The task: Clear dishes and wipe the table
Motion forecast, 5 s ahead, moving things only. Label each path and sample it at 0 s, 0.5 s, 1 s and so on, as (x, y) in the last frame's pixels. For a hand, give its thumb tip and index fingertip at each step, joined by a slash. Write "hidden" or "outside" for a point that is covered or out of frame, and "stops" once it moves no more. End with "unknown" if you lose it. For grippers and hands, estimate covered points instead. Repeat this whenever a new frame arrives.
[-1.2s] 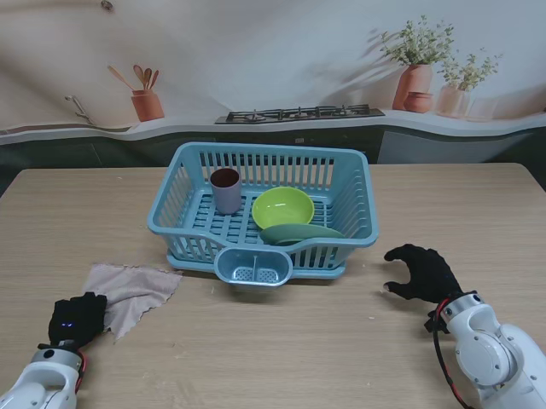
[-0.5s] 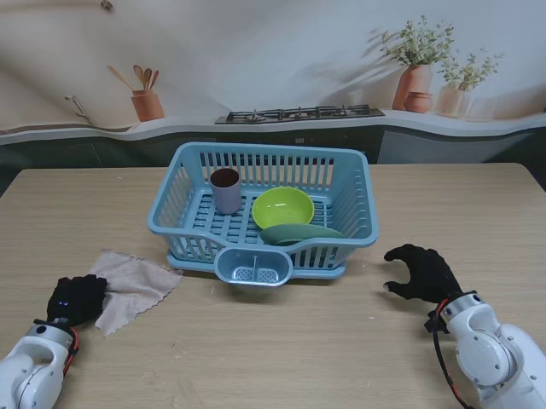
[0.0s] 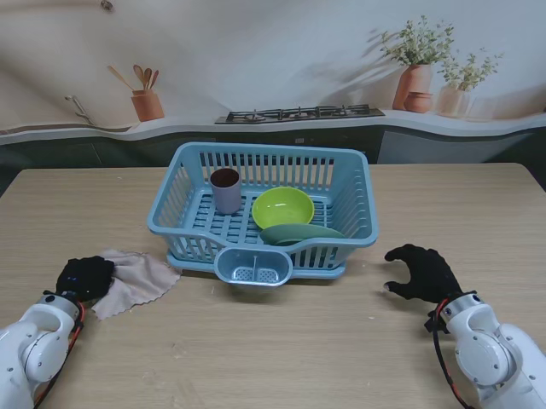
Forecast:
pale pink cloth: (132, 282) (116, 292) (108, 294) (126, 275) (125, 274) (100, 296) (108, 286) (124, 272) (125, 275) (108, 293) (113, 284)
left robot hand: (109, 277)/(110, 268) (89, 303)/(89, 293) (84, 307)/(84, 297) (110, 277)/(110, 267) (108, 277)/(108, 267) (76, 312)/(76, 302) (84, 301)/(84, 291) (103, 278)/(103, 269) (103, 278)/(104, 268) (81, 305)/(82, 295) (92, 296)/(93, 286)

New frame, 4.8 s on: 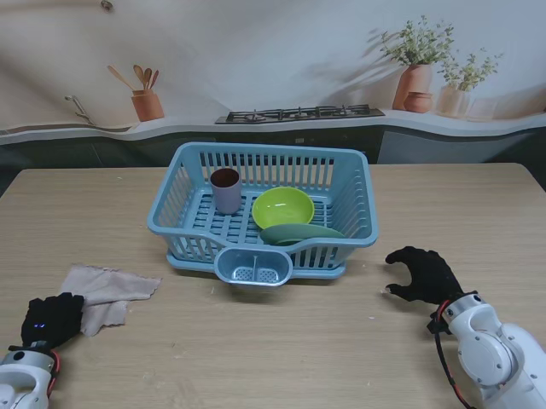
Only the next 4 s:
pale pink cloth: (103, 297) (129, 266) (137, 262) stops
left robot hand: (79, 310)/(80, 300) (111, 274)/(111, 264) (115, 262)/(117, 251) (120, 264)/(124, 252) (124, 276)/(126, 262) (129, 287)/(128, 273) (134, 296)/(130, 280) (137, 296)/(134, 280) (140, 296)/(138, 280)
right robot hand: (386, 288)/(386, 261) (387, 288)/(387, 260) (389, 288)/(389, 260) (390, 289)/(390, 260) (389, 293)/(388, 264) (388, 298)/(387, 268) (387, 302)/(385, 272) (383, 310)/(381, 277) (379, 317)/(377, 281)

